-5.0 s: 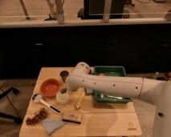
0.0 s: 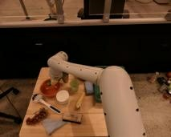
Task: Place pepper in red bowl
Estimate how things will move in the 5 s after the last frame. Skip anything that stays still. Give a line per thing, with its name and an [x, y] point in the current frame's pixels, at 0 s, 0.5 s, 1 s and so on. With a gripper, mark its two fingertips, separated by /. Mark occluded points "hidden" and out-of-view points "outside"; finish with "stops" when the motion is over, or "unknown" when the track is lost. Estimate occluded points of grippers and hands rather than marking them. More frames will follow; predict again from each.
green pepper: [50, 83] [48, 82] [47, 82] [46, 82] [45, 82] [45, 83] [45, 83] [46, 84] [48, 85] [50, 88] [51, 89]
robot gripper: [53, 85]/[50, 80] [51, 84]/[49, 80] [50, 84]/[48, 80] [49, 84]/[47, 79] [47, 84]/[46, 80] [47, 85]/[45, 80] [48, 85]/[46, 81] [49, 85]/[47, 81] [51, 86]/[50, 80] [52, 88]/[52, 77] [55, 91]/[52, 72]

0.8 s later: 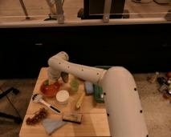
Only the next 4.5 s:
green pepper: [48, 82] [46, 82] [46, 82] [45, 83] [45, 83] [46, 84] [47, 84] [50, 87] [51, 89] [52, 89]
robot gripper: [50, 84]/[48, 80] [49, 84]/[47, 79] [48, 84]/[46, 80] [47, 84]/[45, 80] [47, 85]/[45, 81] [48, 86]/[46, 81] [50, 85]/[49, 81] [52, 87]/[51, 78] [54, 90]/[52, 74] [56, 91]/[52, 72]

